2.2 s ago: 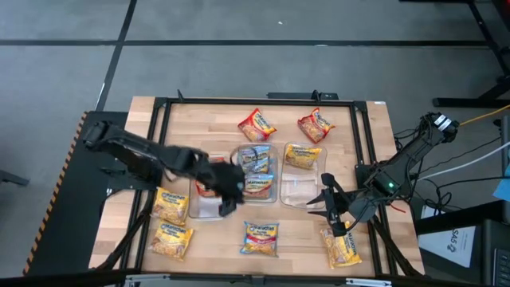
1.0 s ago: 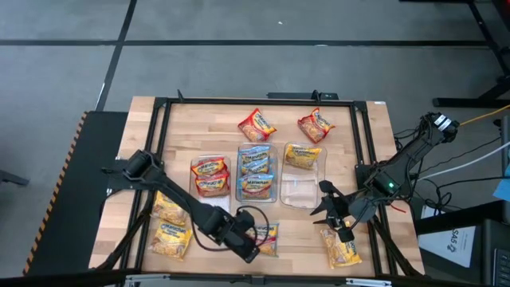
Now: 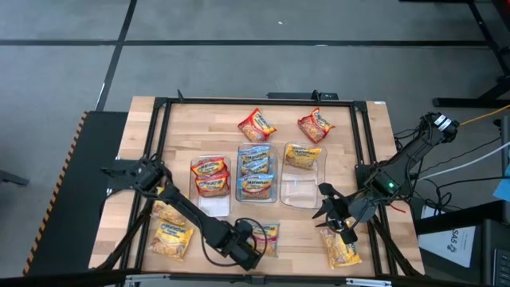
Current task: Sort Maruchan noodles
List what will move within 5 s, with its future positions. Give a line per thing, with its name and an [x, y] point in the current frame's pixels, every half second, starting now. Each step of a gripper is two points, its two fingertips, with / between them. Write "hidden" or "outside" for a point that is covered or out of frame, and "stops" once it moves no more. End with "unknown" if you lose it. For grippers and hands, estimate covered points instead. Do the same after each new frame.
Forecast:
blue noodle packet: [261, 238] [261, 238] [260, 238] [254, 230] [267, 191] [260, 178] [256, 184] [256, 188] stops
robot's left gripper: [243, 249]/[248, 253] [246, 248]/[250, 252] [248, 251]/[248, 251] [264, 241]/[264, 241] [264, 201]/[264, 201] [258, 186]/[258, 186] [245, 196]/[245, 196] [246, 193]/[246, 196] [235, 199]/[237, 205] [236, 166]/[236, 167] [247, 165]/[247, 165]

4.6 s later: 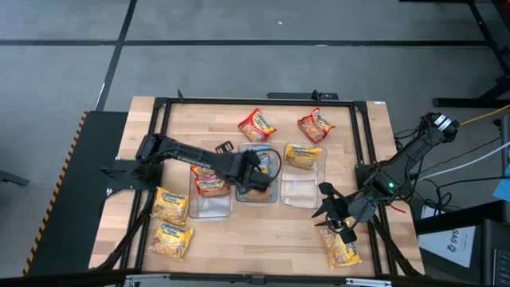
robot's left gripper: [236, 163]/[236, 163] [247, 167]/[247, 167] [249, 176]/[249, 176] [257, 187]/[257, 187] [253, 195]/[253, 195] [254, 194]/[254, 194] [255, 193]/[255, 193] [235, 181]/[235, 181] [217, 144]/[217, 144] [178, 185]/[179, 187] [155, 201]/[160, 207]
robot's right gripper: [315, 226]/[313, 218] [315, 226]/[312, 218] [316, 226]/[313, 218] [316, 226]/[313, 218] [316, 226]/[313, 218] [316, 226]/[313, 218] [316, 225]/[313, 217] [316, 225]/[313, 217] [308, 209]/[307, 201] [309, 215]/[308, 207] [309, 214]/[308, 206]

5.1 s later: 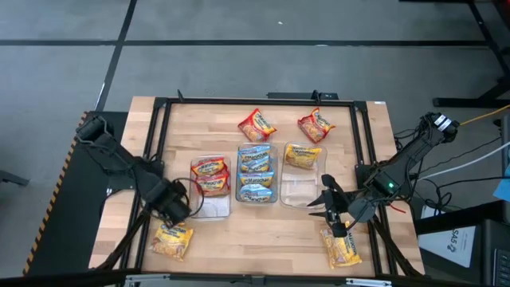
yellow noodle packet: hidden [171, 206] [171, 209] [183, 208] [213, 199] [231, 198] [241, 203] [249, 207] [252, 207] [255, 208] [256, 210]
robot's left gripper: [160, 205]/[164, 211] [163, 208]/[166, 214] [167, 214]/[168, 214] [159, 210]/[159, 210] [202, 204]/[202, 204] [230, 197]/[230, 197] [237, 198]/[237, 198] [243, 208]/[243, 208] [253, 205]/[253, 205] [253, 206]/[253, 206] [252, 209]/[252, 209]
robot's right gripper: [309, 215]/[308, 207] [311, 218]/[309, 211] [312, 221]/[310, 213] [312, 221]/[310, 213] [301, 223]/[298, 215] [272, 222]/[268, 211] [270, 221]/[265, 209] [266, 215]/[262, 201] [267, 217]/[263, 204] [267, 215]/[265, 208] [267, 213]/[266, 210]

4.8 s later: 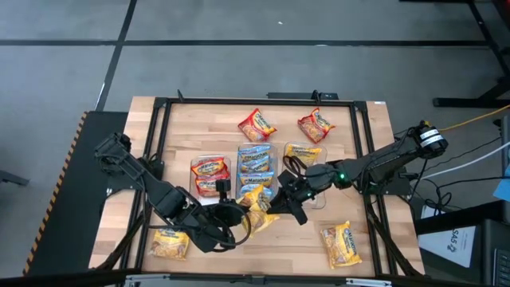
yellow noodle packet: [256, 210] [256, 211] [269, 222] [282, 233] stops
yellow noodle packet: [340, 245] [340, 245] [340, 245] [340, 245] [340, 245] [340, 246] [339, 248] [339, 246] [338, 236] [324, 208] [305, 169]
robot's left gripper: [252, 208]/[252, 208] [251, 208]/[251, 213] [232, 224]/[232, 230] [223, 214]/[224, 219] [226, 206]/[227, 211] [228, 202]/[229, 207] stops
robot's right gripper: [267, 213]/[266, 210] [266, 213]/[266, 210] [263, 203]/[263, 203] [273, 205]/[273, 204] [300, 228]/[300, 228] [331, 238]/[332, 232] [335, 242]/[340, 231] [336, 239]/[337, 238] [347, 223]/[347, 223] [321, 194]/[321, 194] [314, 155]/[314, 155]

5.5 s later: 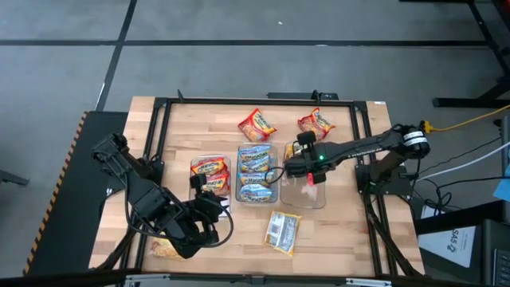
robot's right gripper: [307, 153]/[307, 153] [296, 157]/[296, 153] [287, 173]/[287, 165] [301, 171]/[302, 164] [298, 177]/[299, 171] [301, 164]/[301, 164] [304, 154]/[304, 154] [315, 193]/[315, 192] [294, 247]/[294, 246] [289, 242]/[290, 237] [285, 247]/[287, 237]

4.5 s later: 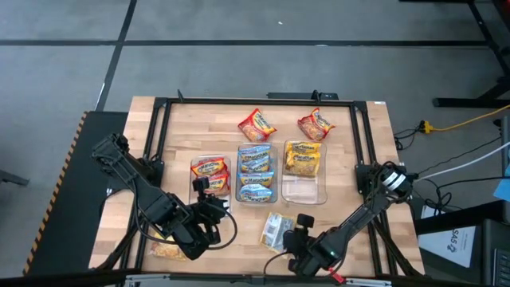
yellow noodle packet: [278, 234] [278, 234] [278, 235] [276, 228] [275, 191] [293, 165] [310, 166] [308, 164] [306, 162] [304, 166] [302, 172]
robot's right gripper: [289, 242]/[290, 237] [285, 247]/[287, 237] [284, 244]/[284, 244] [293, 230]/[293, 229] [284, 192]/[284, 192] [304, 166]/[304, 166] [322, 177]/[322, 177] [311, 172]/[311, 172] [309, 163]/[309, 163] [303, 150]/[304, 150] [302, 143]/[307, 140]

